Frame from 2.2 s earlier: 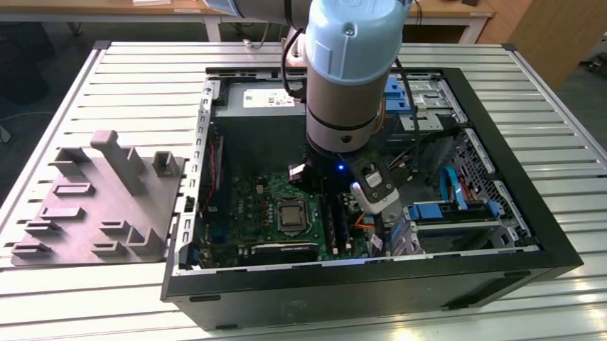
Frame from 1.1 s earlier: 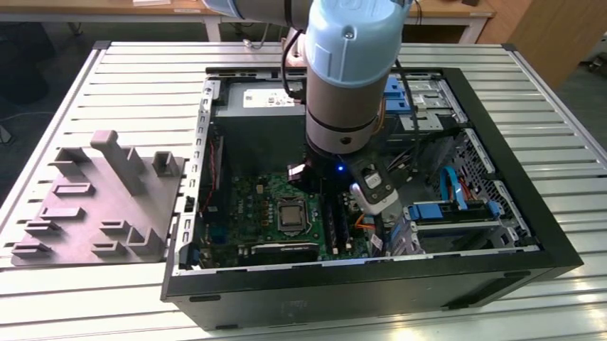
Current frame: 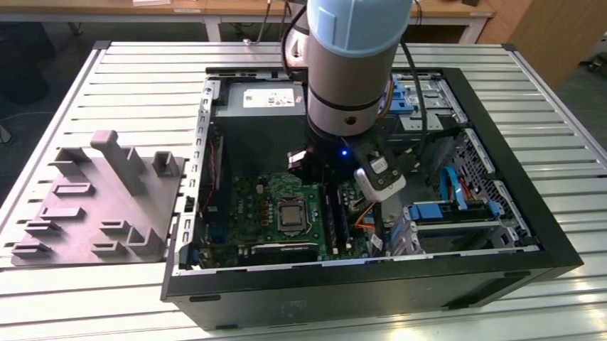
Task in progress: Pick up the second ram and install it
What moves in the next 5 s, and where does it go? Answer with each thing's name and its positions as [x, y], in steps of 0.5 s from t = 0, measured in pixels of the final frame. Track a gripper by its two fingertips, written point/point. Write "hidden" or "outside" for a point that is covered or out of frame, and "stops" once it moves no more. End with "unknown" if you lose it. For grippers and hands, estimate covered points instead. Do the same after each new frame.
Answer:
gripper: [334, 194]/[329, 194] [334, 193]/[329, 193] [332, 193]/[331, 193] [332, 193]/[331, 193] [332, 196]/[332, 196] [332, 196]/[332, 196] [332, 196]/[332, 196] [332, 194]/[332, 194] [331, 190]/[331, 190] [330, 185]/[330, 185] [330, 181]/[329, 181]

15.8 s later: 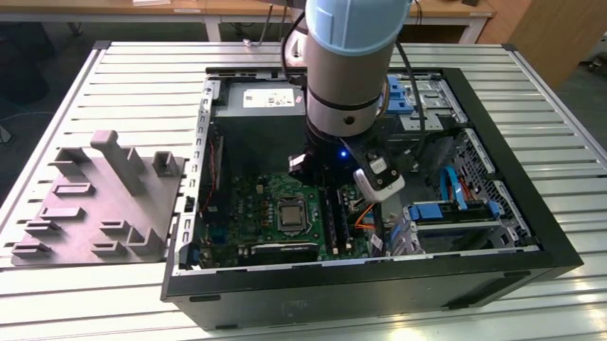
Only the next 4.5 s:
gripper: [332, 199]/[332, 199] [333, 207]/[333, 207] [334, 214]/[334, 214] [335, 220]/[335, 220] [335, 222]/[335, 222] stops

